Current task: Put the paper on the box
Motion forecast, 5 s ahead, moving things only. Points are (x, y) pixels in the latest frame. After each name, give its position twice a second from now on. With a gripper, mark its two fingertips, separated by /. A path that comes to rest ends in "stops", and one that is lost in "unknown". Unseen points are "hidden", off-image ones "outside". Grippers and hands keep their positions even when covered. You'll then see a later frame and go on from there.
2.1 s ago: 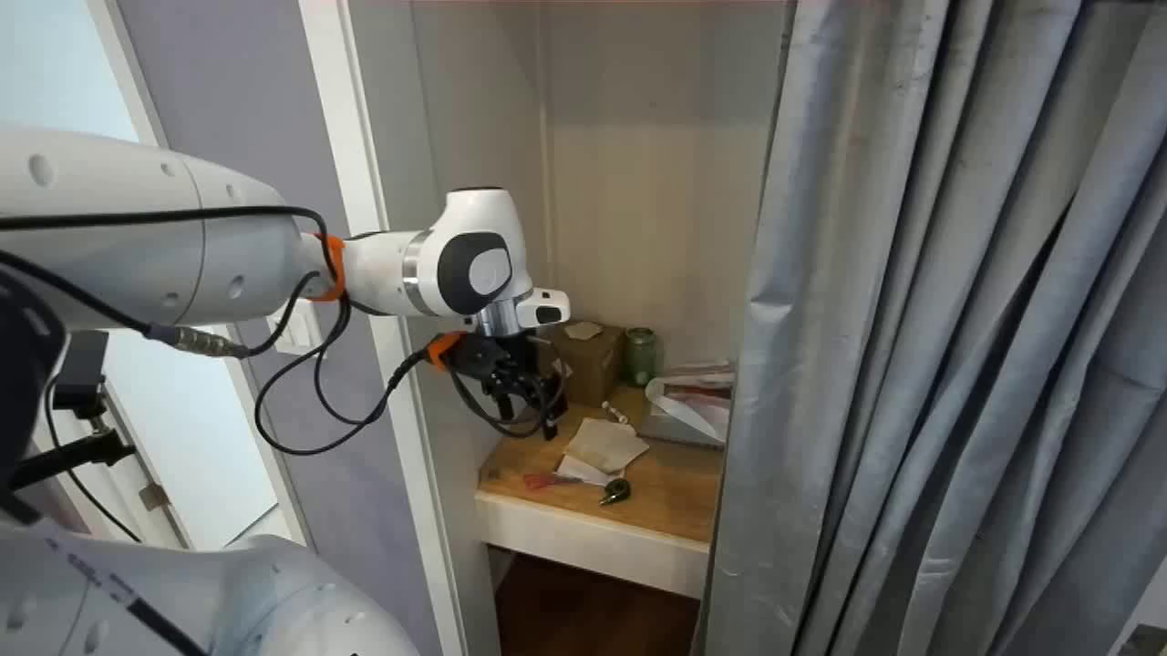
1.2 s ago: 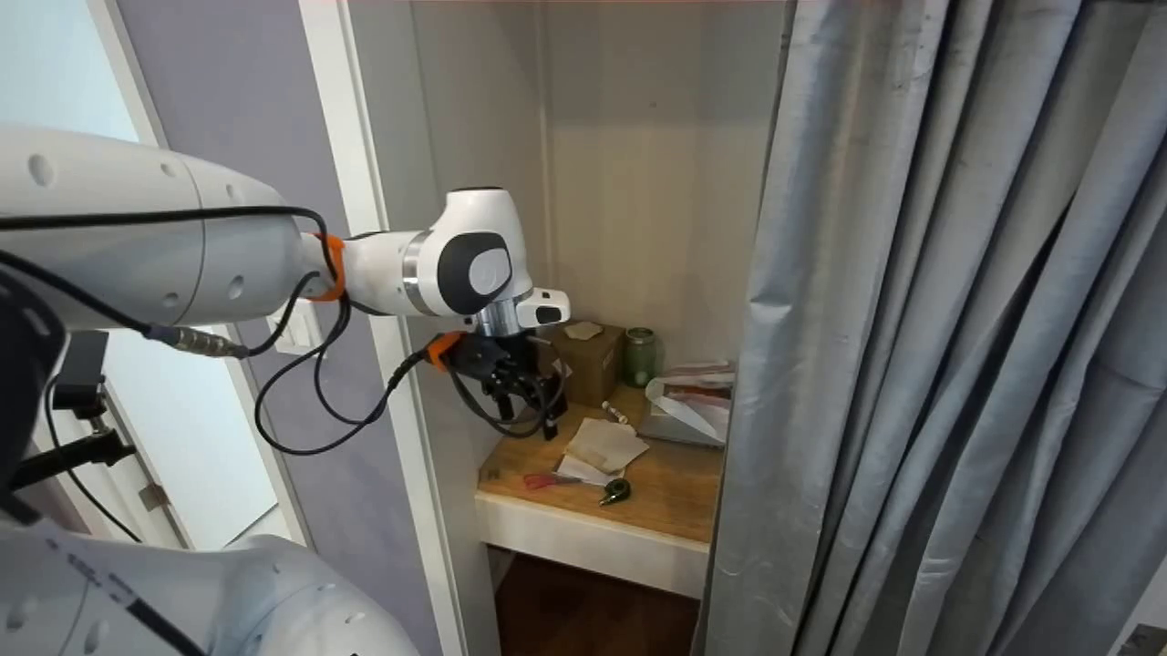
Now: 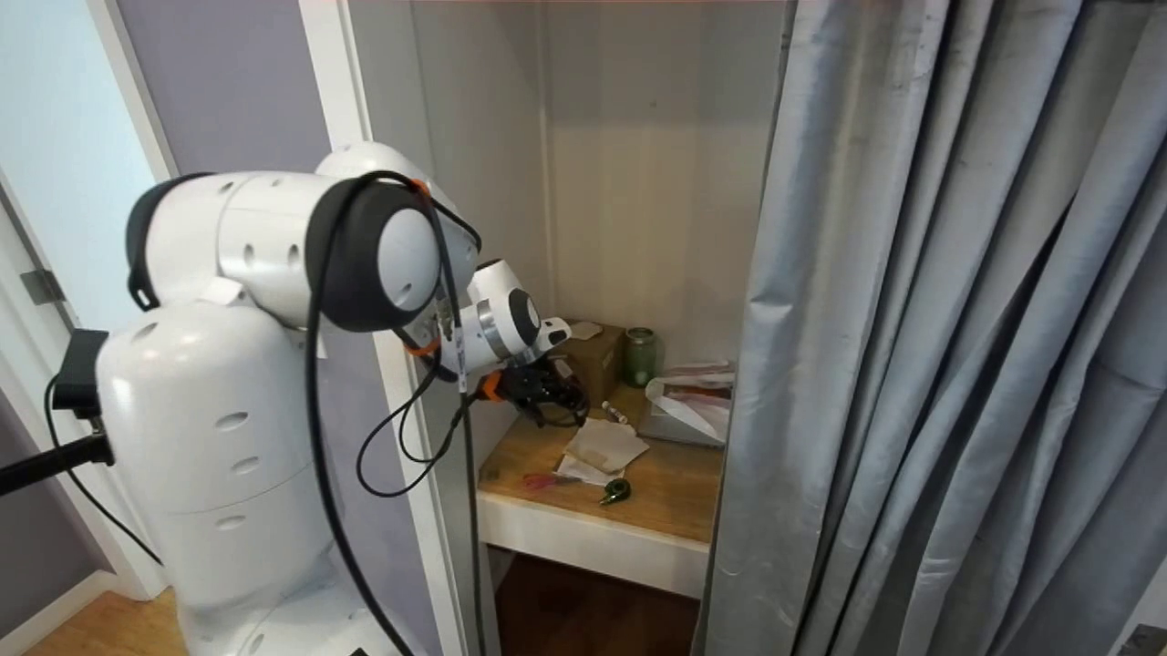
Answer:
gripper: (582, 422)/(545, 423) (585, 420)/(550, 422) (585, 420)/(550, 422) (588, 426)/(554, 426) (583, 429)/(550, 431) (581, 434)/(549, 436) (586, 443)/(555, 445) (586, 449)/(555, 451) stops

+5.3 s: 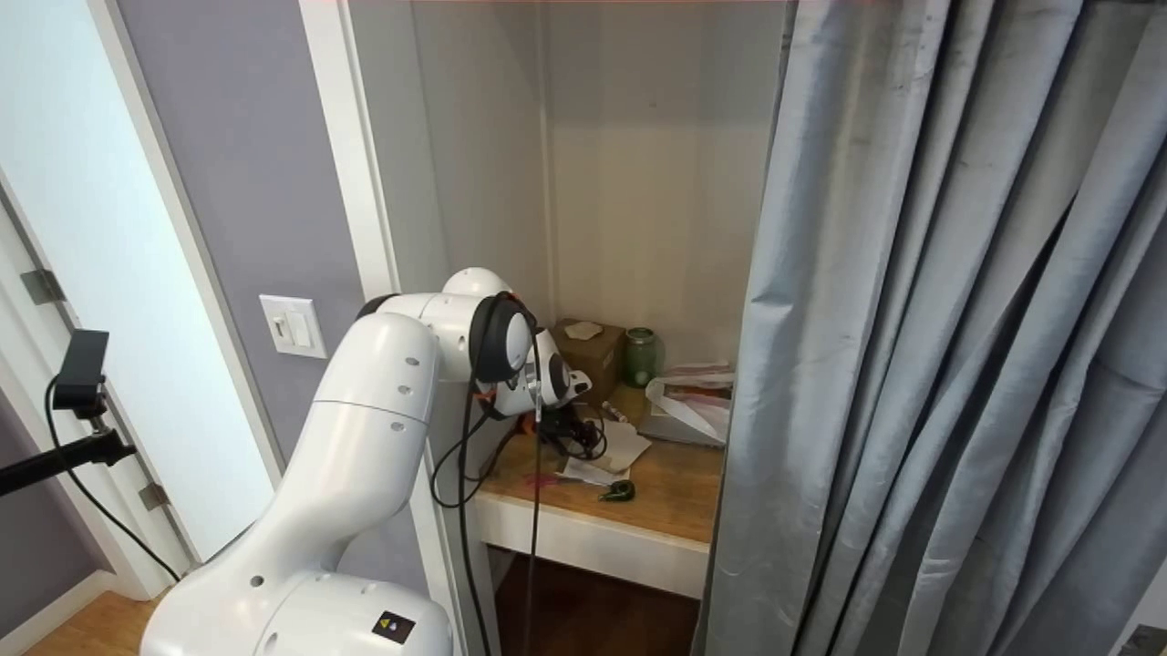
white folded paper: (607, 452) (605, 450) (604, 450) (608, 445) (611, 438) (610, 441) (609, 440) (611, 428) (612, 419) (615, 407) (624, 379)
gripper: (590, 455)/(566, 454) (585, 452)/(571, 452) (576, 449)/(574, 449) (584, 442)/(583, 442) (587, 433)/(586, 433) (584, 439)/(584, 439) (587, 437)/(585, 437) (591, 417)/(589, 417) (591, 407)/(590, 407) (591, 405)/(590, 406) (606, 376)/(605, 376)

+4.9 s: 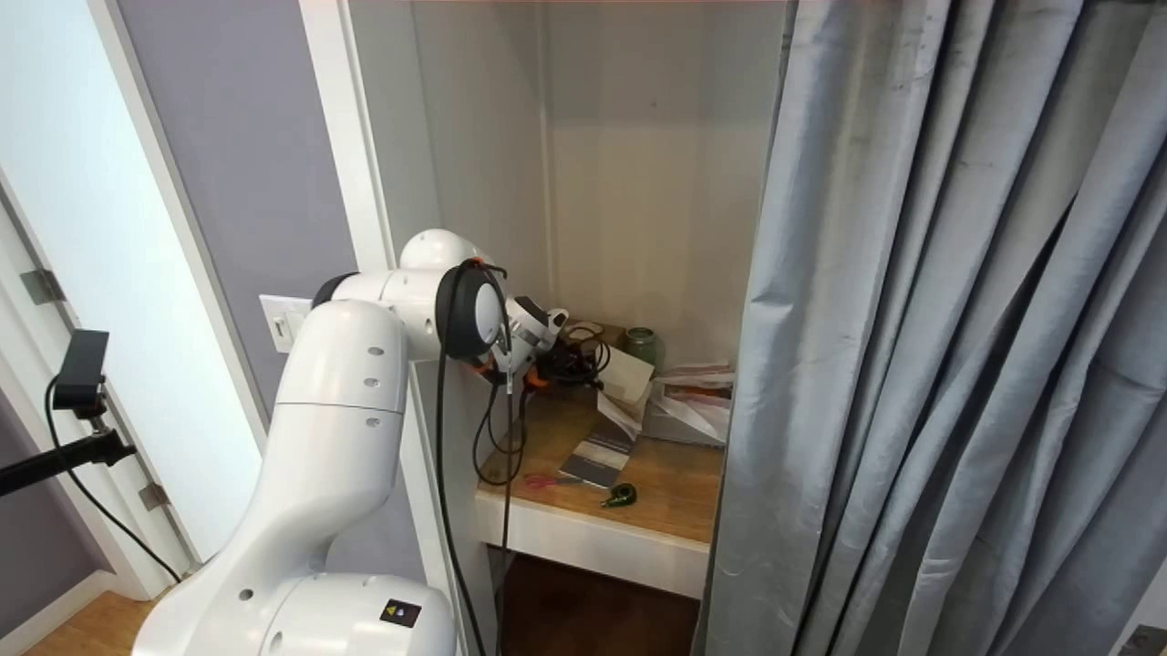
white folded paper: (622, 388) (630, 353) (620, 313) (591, 305) (585, 302) (579, 302) (563, 301) (570, 313) (577, 326) stops
gripper: (602, 384)/(601, 385) (613, 352)/(613, 353) (608, 320)/(608, 321) (587, 313)/(587, 313) (585, 312)/(585, 313) (579, 313)/(578, 314) (571, 310)/(571, 311) (569, 320)/(569, 321) (568, 314)/(565, 327) (561, 298)/(551, 326) (558, 300)/(540, 326)

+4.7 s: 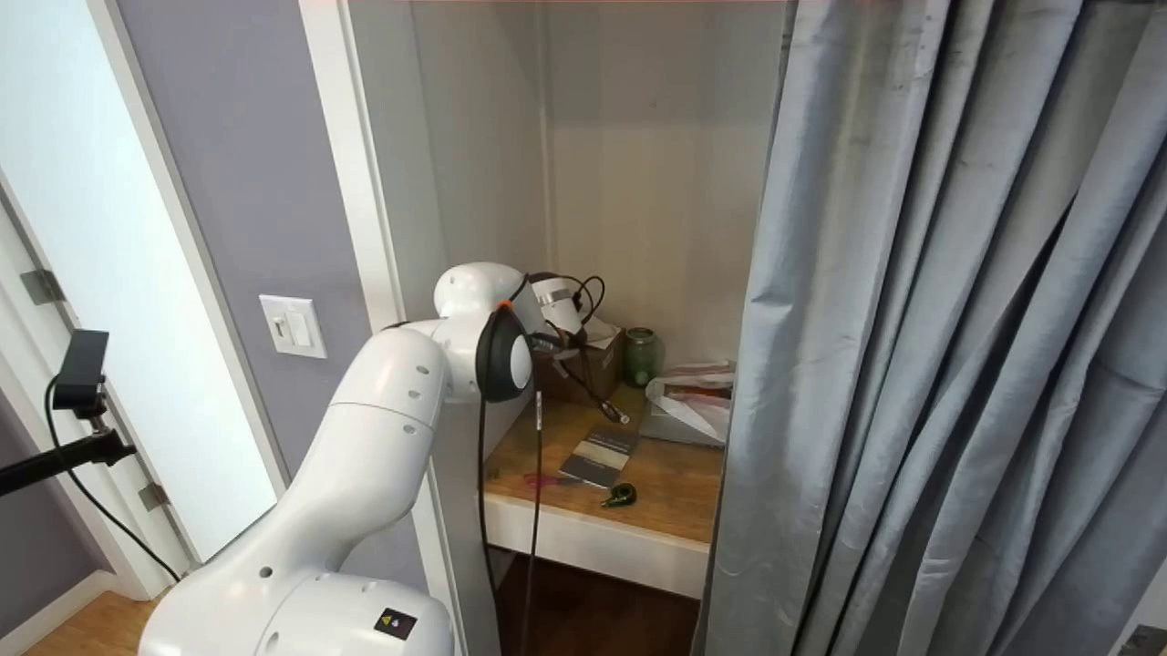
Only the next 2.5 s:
gripper: (558, 298)/(543, 326) (559, 300)/(538, 325) (572, 296)/(549, 321) (592, 316)/(565, 340) (609, 357)/(574, 370) (617, 392)/(580, 397)

